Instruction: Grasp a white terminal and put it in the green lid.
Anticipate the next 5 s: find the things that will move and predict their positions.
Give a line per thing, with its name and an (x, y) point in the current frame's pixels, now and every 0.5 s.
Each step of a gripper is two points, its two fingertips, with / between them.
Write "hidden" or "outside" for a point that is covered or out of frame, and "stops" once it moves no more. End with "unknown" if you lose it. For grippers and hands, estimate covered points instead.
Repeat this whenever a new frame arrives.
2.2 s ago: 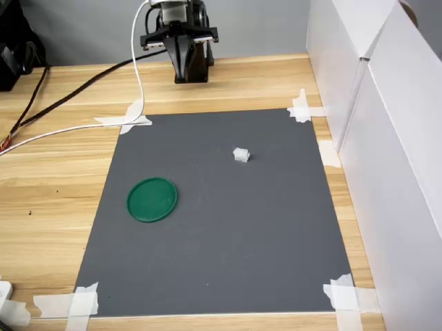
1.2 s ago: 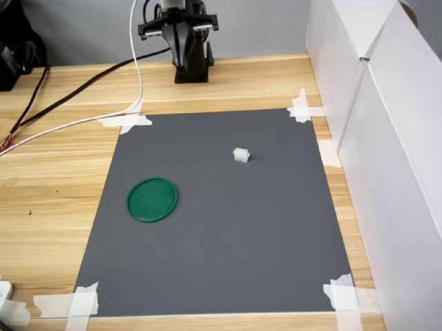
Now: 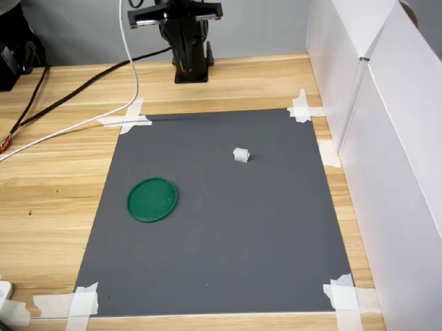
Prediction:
gripper: (190, 73)/(190, 73) (222, 73)/(222, 73) (234, 82)/(234, 82) (241, 99)/(232, 105) (246, 104)/(225, 120) (244, 102)/(228, 121) (250, 109)/(239, 132) (244, 125)/(236, 147) (246, 138)/(238, 160) (247, 144)/(238, 166) (245, 150)/(240, 161)

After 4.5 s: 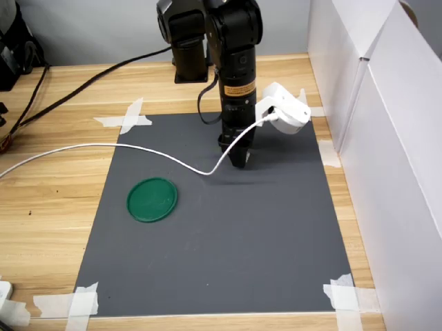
white terminal: (241, 154) (243, 151) (246, 147) (217, 152) (162, 167) (133, 181) (143, 189) (152, 194) stops
gripper: (247, 144)/(238, 166) (245, 150)/(240, 161) (244, 151)/(242, 154) (219, 151)/(215, 155) (164, 166)/(159, 169) (136, 177)/(130, 180) (154, 187)/(149, 190) (155, 192)/(148, 197) (164, 186)/(141, 201) (143, 166)/(133, 169) (123, 99)/(123, 99)

